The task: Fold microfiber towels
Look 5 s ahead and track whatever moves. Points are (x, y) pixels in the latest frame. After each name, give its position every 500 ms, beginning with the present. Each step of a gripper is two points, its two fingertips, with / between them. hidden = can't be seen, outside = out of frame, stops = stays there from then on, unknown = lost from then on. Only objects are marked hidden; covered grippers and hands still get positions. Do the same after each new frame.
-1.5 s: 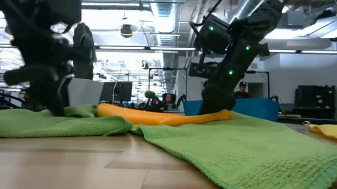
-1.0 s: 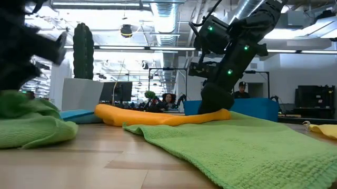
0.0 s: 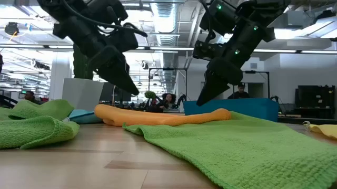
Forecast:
orange microfiber towel: (161, 116) (161, 116) (161, 116) (160, 116) (160, 116) (153, 112) (144, 108) (138, 109) (132, 110) (133, 110) (135, 110)
robot's left gripper: (138, 94)/(137, 95) (137, 102)/(136, 103) (152, 84)/(152, 81) (154, 115)/(153, 116) (154, 123)/(153, 124) (154, 123)/(152, 125) (157, 113)/(155, 113) (130, 102)/(128, 101) (126, 111)/(123, 112) (112, 99)/(109, 99) (119, 124)/(116, 127)
robot's right gripper: (198, 105)/(198, 104) (196, 105)/(194, 102) (218, 116)/(213, 112) (223, 124)/(219, 119) (214, 115)/(214, 114) (185, 88)/(185, 88) (171, 81)/(171, 81) (159, 81)/(159, 81) (151, 85)/(151, 85) (150, 84)/(150, 83) (149, 82)/(149, 82)

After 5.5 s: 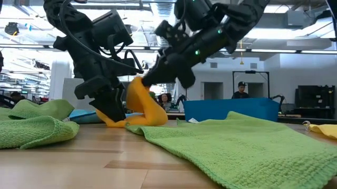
orange microfiber towel: (136, 109) (134, 110) (132, 110) (131, 110) (129, 112) (124, 117) (121, 117) (122, 117) (121, 117) (121, 117) (135, 111)
robot's left gripper: (125, 122)/(123, 124) (129, 116)/(127, 117) (115, 105)/(112, 105) (113, 70)/(111, 69) (135, 96)/(133, 98) (112, 118)/(110, 121) (112, 118)/(109, 123) (113, 119)/(110, 123) (114, 119)/(111, 123) (114, 120)/(111, 124) (120, 93)/(117, 95)
robot's right gripper: (140, 85)/(140, 84) (136, 87)/(136, 85) (134, 86)/(135, 80) (136, 81)/(138, 75) (154, 82)/(156, 80) (156, 92)/(155, 89) (151, 117)/(142, 103) (149, 115)/(140, 100) (148, 115)/(138, 100) (142, 126)/(134, 112) (150, 114)/(149, 113)

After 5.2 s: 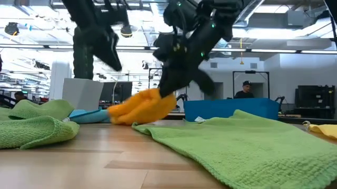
orange microfiber towel: (144, 108) (168, 81) (194, 78) (204, 95) (209, 96) (214, 96) (219, 97) (228, 100) (237, 105) hidden hidden
robot's left gripper: (121, 70)/(119, 71) (119, 44)/(119, 43) (119, 44)/(119, 43) (119, 44)/(119, 43) (119, 44)/(119, 43) (119, 44)/(119, 44) (120, 45)/(119, 44) (119, 45)/(119, 45) (119, 45)/(119, 45) (121, 44)/(121, 43) (123, 43)/(122, 42)
robot's right gripper: (157, 97)/(157, 97) (175, 64)/(175, 64) (197, 64)/(197, 64) (212, 90)/(211, 90) (218, 88)/(218, 87) (222, 70)/(222, 69) (218, 75)/(218, 74) (232, 98)/(232, 97) (249, 103)/(243, 100) (260, 99)/(249, 95) (242, 108)/(238, 106)

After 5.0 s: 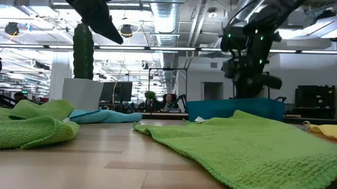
green microfiber towel: (246, 148) (246, 148) (246, 148) (248, 148) (189, 139) (120, 114) (92, 111) (85, 110) (85, 110) (88, 106) (96, 98)
robot's left gripper: (123, 43)/(122, 42) (132, 49)/(131, 43) (148, 97)/(147, 92) (145, 136)/(145, 138) (130, 115)/(129, 115) (111, 47)/(111, 47) (81, 47)/(81, 47) (73, 46)/(73, 46) (73, 46)/(73, 46) (73, 46)/(72, 46) (93, 44)/(93, 44)
robot's right gripper: (242, 108)/(238, 106) (225, 82)/(223, 80) (223, 48)/(222, 47) (226, 46)/(224, 46) (224, 56)/(221, 57) (210, 86)/(205, 85) (216, 117)/(208, 114) (207, 107)/(202, 105) (199, 119)/(194, 115) (198, 124)/(194, 122) (205, 89)/(205, 89)

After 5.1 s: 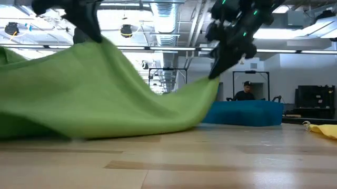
green microfiber towel: (98, 97) (160, 78) (162, 76) (174, 78) (178, 72) (176, 83) (175, 96) (175, 97) (177, 100) (174, 105) (168, 108)
robot's left gripper: (101, 42)/(101, 42) (109, 29)/(108, 29) (78, 18)/(78, 18) (112, 19)/(112, 19) (108, 28)/(108, 28) (67, 24)/(66, 24) (70, 56)/(70, 55) (68, 56)/(68, 56) (69, 58)/(69, 58) (70, 72)/(70, 72) (76, 72)/(76, 72)
robot's right gripper: (210, 79)/(210, 79) (226, 48)/(226, 48) (257, 55)/(256, 55) (241, 31)/(241, 31) (246, 28)/(246, 28) (287, 54)/(286, 54) (274, 71)/(274, 71) (286, 71)/(286, 71) (280, 71)/(280, 71) (266, 85)/(266, 85) (267, 82)/(266, 82)

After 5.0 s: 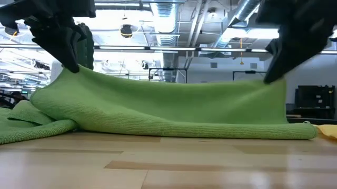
green microfiber towel: (168, 108) (167, 110) (166, 112) (168, 117) (171, 122) (173, 125) (167, 124) (161, 122) (143, 118) (124, 114) (106, 107)
robot's left gripper: (76, 72)/(76, 72) (78, 77)/(78, 77) (81, 76)/(80, 77) (88, 74)/(82, 76) (104, 64)/(97, 60) (96, 81)/(90, 77) (108, 66)/(103, 62) (106, 68)/(103, 66) (93, 78)/(90, 77) (83, 56)/(80, 55) (71, 56)/(68, 55)
robot's right gripper: (267, 82)/(266, 82) (272, 91)/(272, 91) (269, 108)/(268, 107) (270, 109)/(266, 106) (273, 78)/(261, 79) (304, 142)/(288, 132) (301, 144)/(295, 141) (269, 111)/(268, 111) (183, 81)/(182, 81) (115, 78)/(115, 78) (82, 68)/(82, 67)

